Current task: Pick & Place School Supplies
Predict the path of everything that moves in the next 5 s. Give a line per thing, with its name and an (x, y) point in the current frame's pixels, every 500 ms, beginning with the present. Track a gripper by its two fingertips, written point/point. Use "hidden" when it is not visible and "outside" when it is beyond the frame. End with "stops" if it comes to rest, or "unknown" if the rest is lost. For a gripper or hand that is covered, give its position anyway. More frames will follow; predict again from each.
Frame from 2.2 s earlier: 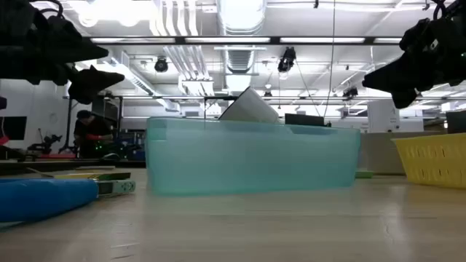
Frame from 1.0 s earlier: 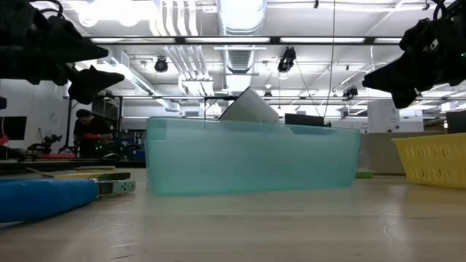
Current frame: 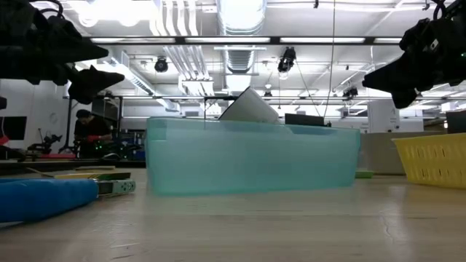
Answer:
robot's left gripper: (123, 83)/(110, 61) (123, 83)/(110, 61) (124, 80)/(111, 56) (125, 84)/(116, 59) (126, 88)/(121, 65) (127, 69)/(125, 46) (136, 52)/(142, 30) (116, 55)/(132, 31) (37, 56)/(60, 31) outside/(26, 77) outside

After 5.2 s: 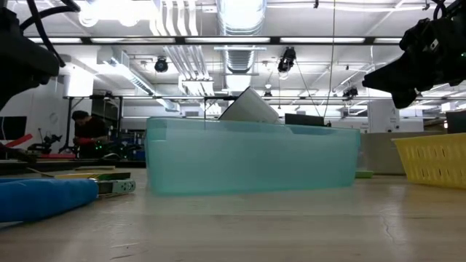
blue-handled scissors: hidden hidden hidden hidden hidden (4, 168) (29, 112) (127, 32) (170, 16) (208, 15) (222, 10)
robot's left gripper: outside outside outside outside outside outside (76, 108)/(88, 99) (152, 12)/outside outside outside outside

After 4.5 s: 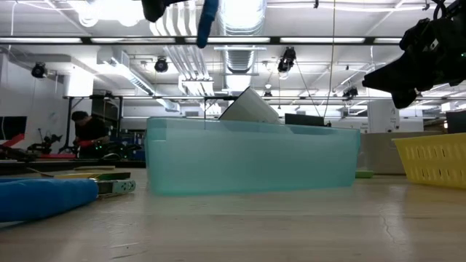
blue-handled scissors: (208, 15) (222, 10) (248, 20) (257, 25) (265, 30) stops
robot's left gripper: outside outside outside (265, 6)/outside (263, 9)/(267, 2) stops
robot's right gripper: (364, 80)/(362, 84) (361, 83)/(360, 86) (360, 77)/(359, 80) (359, 47)/(358, 53) (349, 57)/(349, 69) (344, 43)/(343, 68) (344, 35)/(341, 66) (333, 12)/(328, 43) (303, 9)/(302, 37) (283, 9)/(280, 37) (258, 20)/(258, 46)

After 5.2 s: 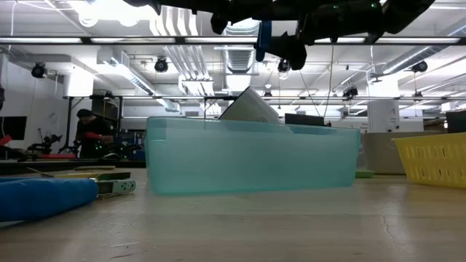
robot's left gripper: (264, 9)/(267, 2) (264, 9)/(267, 2) (264, 9)/(267, 2) (264, 9)/(267, 2) (264, 9)/(267, 2) (264, 9)/(267, 2) (264, 9)/(267, 2) (262, 11)/(266, 4) (259, 11)/outside (258, 13)/outside outside
robot's right gripper: (253, 19)/(254, 45) (251, 23)/(253, 50) (252, 23)/(253, 49) (252, 28)/(253, 44) (252, 34)/(253, 37) stops

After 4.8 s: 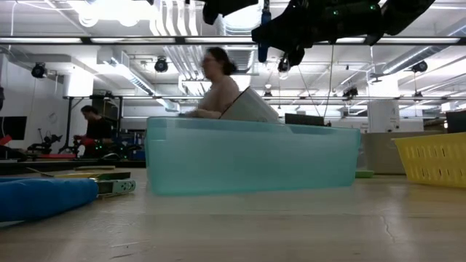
blue-handled scissors: (264, 31) (265, 30) (299, 28) (345, 49) (364, 68) (382, 87) (387, 100) (387, 120) hidden hidden hidden
robot's left gripper: (253, 1)/outside outside outside (221, 2)/outside stops
robot's right gripper: (253, 35)/(253, 37) (253, 32)/(253, 35) (284, 36)/(285, 39) (326, 57)/(329, 59) (349, 85)/(352, 87) (362, 98)/(366, 100) (368, 108)/(371, 109) (370, 128)/(374, 129) (375, 148)/(379, 148) (378, 159)/(382, 160) (375, 157)/(379, 158)

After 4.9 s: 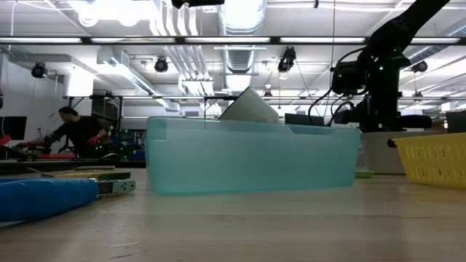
robot's left gripper: (221, 2)/outside (221, 2)/outside (221, 2)/outside (220, 3)/outside (220, 3)/outside (220, 4)/outside (208, 27)/(217, 21) (189, 54)/(199, 43) (165, 55)/(179, 36) (119, 81)/(139, 66) (73, 128)/(93, 115)
robot's right gripper: (375, 157)/(379, 158) (374, 157)/(378, 158) (373, 157)/(379, 158) (368, 157)/(383, 158) (368, 156)/(382, 157) (355, 127)/(367, 131) (321, 40)/(326, 49) (315, 34)/(318, 43) (304, 59)/(308, 66) (299, 63)/(303, 70) (300, 46)/(302, 54)

